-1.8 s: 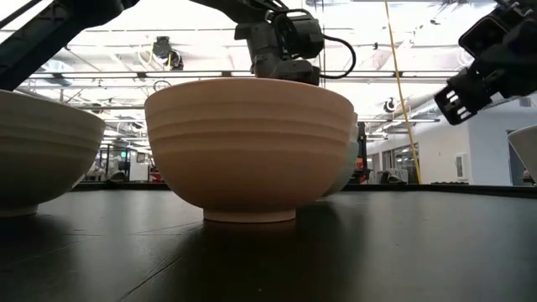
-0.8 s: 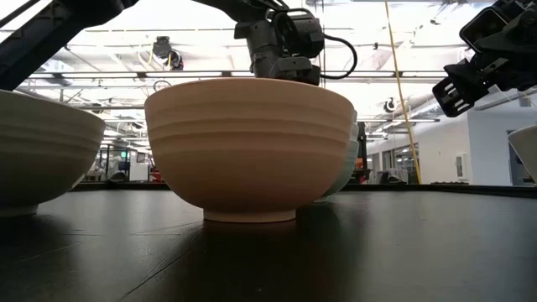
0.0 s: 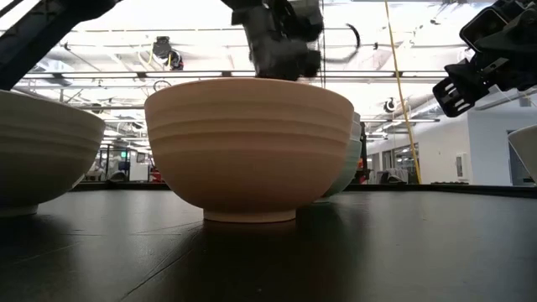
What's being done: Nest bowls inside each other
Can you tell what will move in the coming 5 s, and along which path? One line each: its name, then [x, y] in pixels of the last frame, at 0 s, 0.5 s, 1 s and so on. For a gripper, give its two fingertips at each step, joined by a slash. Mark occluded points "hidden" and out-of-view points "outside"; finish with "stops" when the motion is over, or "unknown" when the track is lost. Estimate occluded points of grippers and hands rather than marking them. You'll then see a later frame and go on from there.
left gripper: [289, 105]/[295, 118] [250, 86]/[255, 101] [211, 67]/[214, 84] [172, 48]/[173, 67] [150, 56]/[155, 72] [130, 60]/[141, 75] [121, 66]/[134, 82] [118, 66]/[133, 83] [118, 61]/[133, 79] stops
right gripper: [435, 91]/[451, 115] [437, 83]/[451, 108] [439, 75]/[452, 101] [441, 67]/[452, 94] [438, 65]/[448, 93] [437, 66]/[447, 92] [443, 61]/[461, 83] [466, 70]/[496, 86] [488, 90]/[529, 102] outside outside

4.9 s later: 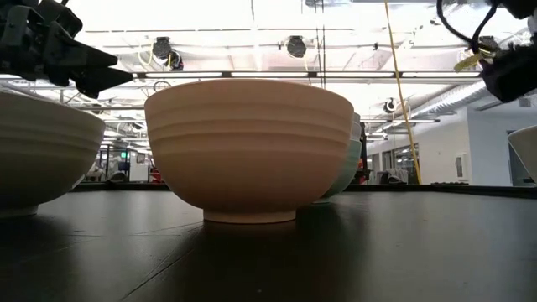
white squarish bowl: [535, 159] [535, 160] [534, 160] [526, 138] [501, 82] [444, 30] [422, 20] [357, 18] [337, 46] [310, 55] [310, 81]
right gripper: outside outside outside outside outside outside outside [363, 0]/[367, 4] [342, 28]/[343, 33] [313, 37]/[313, 42] [313, 65]/[312, 70]

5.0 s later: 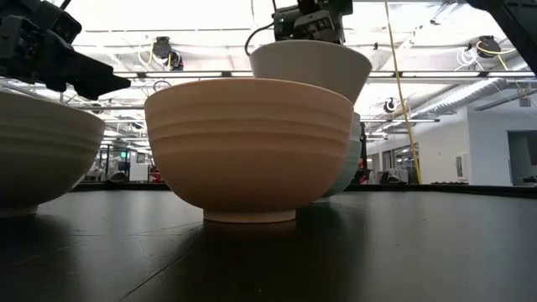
white squarish bowl: [310, 81] [310, 86] [307, 98] [315, 105] [314, 108] [308, 108] [311, 109] stops
right gripper: [313, 65]/[312, 70] [312, 70]/[311, 75] [310, 84]/[309, 88] [318, 92]/[316, 96] [315, 95]/[313, 99] [310, 94]/[307, 100] [310, 82]/[308, 95] [318, 67]/[323, 75] [357, 63]/[377, 65] [404, 55]/[428, 75] [427, 52]/[447, 81]

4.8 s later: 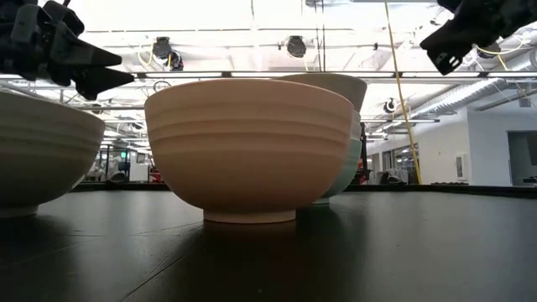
left gripper: [122, 60]/[135, 78] [122, 65]/[134, 83] [121, 50]/[134, 72] [120, 12]/[134, 44] [114, 25]/[130, 56] [105, 46]/[123, 80] [95, 67]/[115, 101] [68, 87]/[93, 112] [42, 107]/[71, 122] [19, 123]/[54, 136] [17, 128]/[50, 140]
right gripper: [419, 45]/[440, 72] [431, 55]/[452, 88] [425, 53]/[449, 96] [413, 39]/[435, 95] [412, 26]/[429, 87] [411, 37]/[429, 92] [411, 47]/[430, 97] [412, 51]/[431, 99] [412, 55]/[432, 102] stops

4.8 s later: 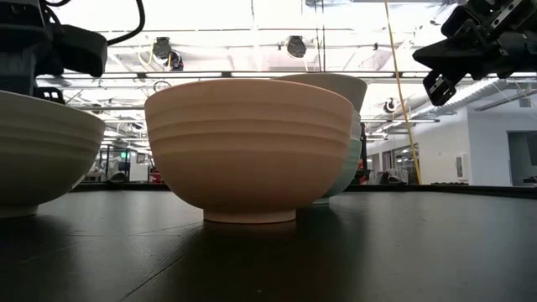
beige ribbed bowl: [18, 151] [18, 151] [17, 151] [24, 137] [66, 86] [146, 25] [227, 5] [296, 18] [289, 47] [299, 52] [302, 68]
left gripper: [17, 124]/[52, 138] [17, 134]/[46, 146] [17, 138]/[33, 144] [26, 121]/[34, 124] [61, 55]/[67, 59] [92, 0]/[98, 5] outside [280, 0]/[284, 5] [279, 35]/[283, 39] [290, 41]/[294, 44] [291, 58]/[296, 64]
right gripper: [412, 56]/[432, 102] [412, 56]/[432, 102] [415, 53]/[433, 101] [416, 53]/[433, 101] [416, 59]/[433, 107] [416, 65]/[432, 114] [416, 67]/[433, 115] [417, 73]/[434, 118] stops

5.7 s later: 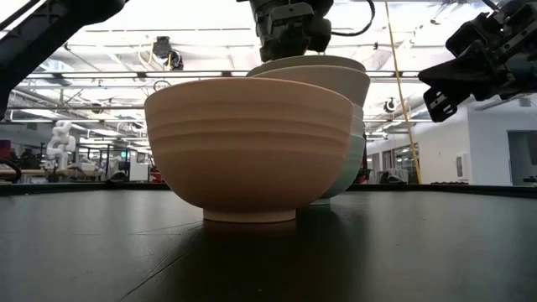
left gripper: [293, 81]/[299, 91] [294, 60]/[299, 75] outside outside [177, 71]/[175, 76] [162, 67]/[159, 73] [161, 71]/[159, 77] [160, 75]/[159, 80] [161, 77]/[159, 83] [161, 80]/[159, 85] [162, 81]/[159, 87]
right gripper: [417, 75]/[433, 118] [417, 72]/[433, 117] [417, 62]/[433, 114] [417, 62]/[433, 114] [416, 63]/[432, 113] [416, 69]/[432, 116] [418, 76]/[434, 119] [420, 87]/[437, 124] [419, 79]/[435, 118] [417, 66]/[431, 108] [415, 56]/[428, 101]

